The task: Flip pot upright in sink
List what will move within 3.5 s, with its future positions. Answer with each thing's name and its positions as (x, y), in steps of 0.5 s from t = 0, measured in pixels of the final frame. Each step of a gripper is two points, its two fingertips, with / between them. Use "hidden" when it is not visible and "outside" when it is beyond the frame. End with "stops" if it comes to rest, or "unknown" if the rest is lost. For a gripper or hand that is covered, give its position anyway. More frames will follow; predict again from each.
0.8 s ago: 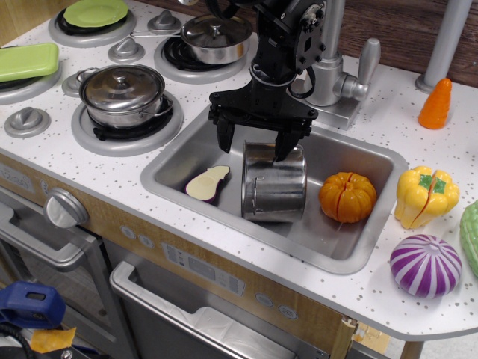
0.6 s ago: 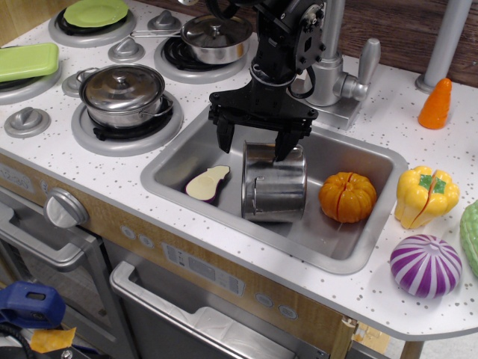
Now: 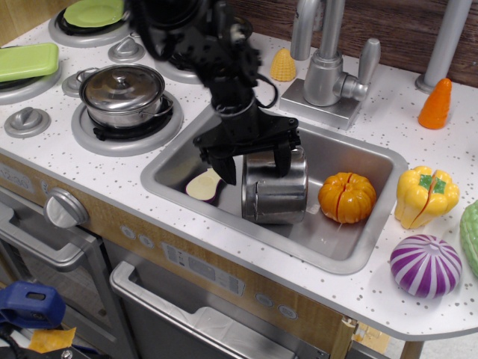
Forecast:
steel pot: (275, 185) (274, 183) (274, 182) (275, 184) (273, 185) (264, 188) (253, 187) (250, 191)
black robot gripper: (233, 185)/(283, 177) (240, 185)/(287, 166) (247, 187)/(290, 162) (260, 180)/(272, 169) (266, 173)/(272, 167) (270, 169)/(277, 165) (267, 171)/(274, 167) (274, 181)/(282, 179)

